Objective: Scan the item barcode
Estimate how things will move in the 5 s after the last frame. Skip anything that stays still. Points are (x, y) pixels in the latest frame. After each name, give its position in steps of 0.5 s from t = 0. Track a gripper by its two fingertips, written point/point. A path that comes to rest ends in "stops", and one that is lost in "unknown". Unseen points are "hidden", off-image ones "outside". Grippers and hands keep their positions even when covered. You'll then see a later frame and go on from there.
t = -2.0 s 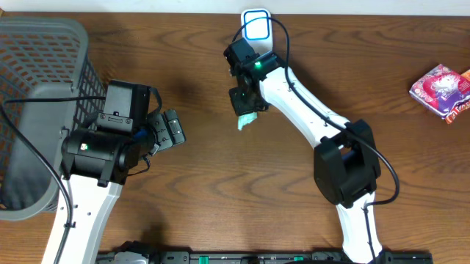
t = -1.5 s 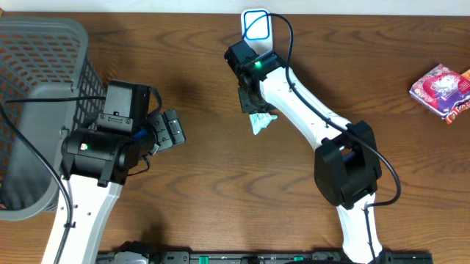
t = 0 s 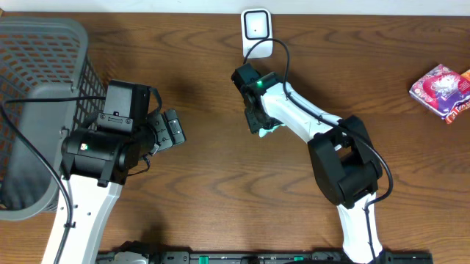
teal wipes packet: (269, 122) (270, 121) (272, 121) (273, 121) (273, 122) (259, 111) (253, 115) (257, 121) (279, 121) (270, 123) (269, 123)
robot's right gripper: (259, 126)/(279, 119) (249, 102)/(271, 95) (250, 120)/(270, 113) (258, 126)/(278, 119) (269, 123)/(269, 123) (250, 117)/(251, 117) (250, 122)/(251, 122) (255, 124)/(256, 124) (265, 123)/(279, 119) (253, 119)/(272, 112) (270, 102)/(294, 99)

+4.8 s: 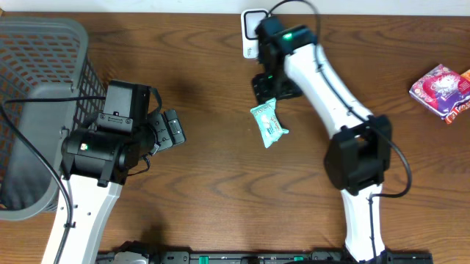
teal wipes packet: (269, 123) (269, 124) (265, 123) (254, 70) (247, 27) (259, 24) (315, 30) (412, 62) (461, 108) (454, 117) (435, 114)
purple and red pack: (441, 90) (441, 90) (441, 90) (441, 90) (441, 90) (441, 90) (441, 90) (441, 90) (441, 90) (438, 88) (434, 84)
robot's right gripper: (261, 102)/(285, 98) (266, 121)/(284, 119) (264, 130)/(266, 130) (248, 73)/(248, 73) (237, 25)/(237, 25) (258, 36)/(258, 36) (294, 28)/(294, 28) (423, 68)/(424, 69) outside (460, 119)/(461, 120) (434, 106)/(437, 109)

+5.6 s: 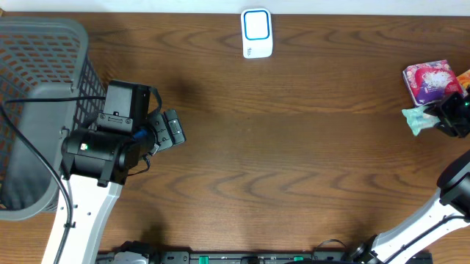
robot's right gripper: (428, 111)/(437, 123) (381, 70)/(407, 89) (312, 86)/(348, 93) (289, 138)/(328, 129) (289, 145)/(328, 136) (289, 145)/(328, 136) (298, 140)/(338, 134) (347, 141)/(389, 147) (329, 149)/(364, 148) (328, 148)/(364, 144) (332, 150)/(367, 148)

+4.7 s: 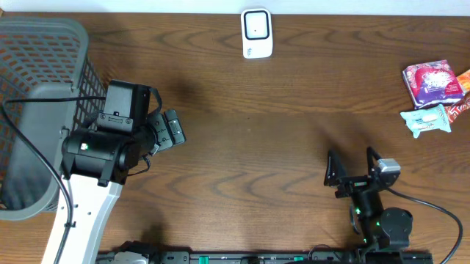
robot's left gripper: (137, 137)/(177, 127) (137, 137)/(177, 127) (137, 137)/(177, 127) (137, 137)/(177, 127) (137, 137)/(177, 127) (137, 137)/(177, 127) (137, 137)/(177, 127) (143, 151)/(180, 141) (145, 143)/(180, 142) (133, 145)/(170, 145) (132, 144)/(171, 147)

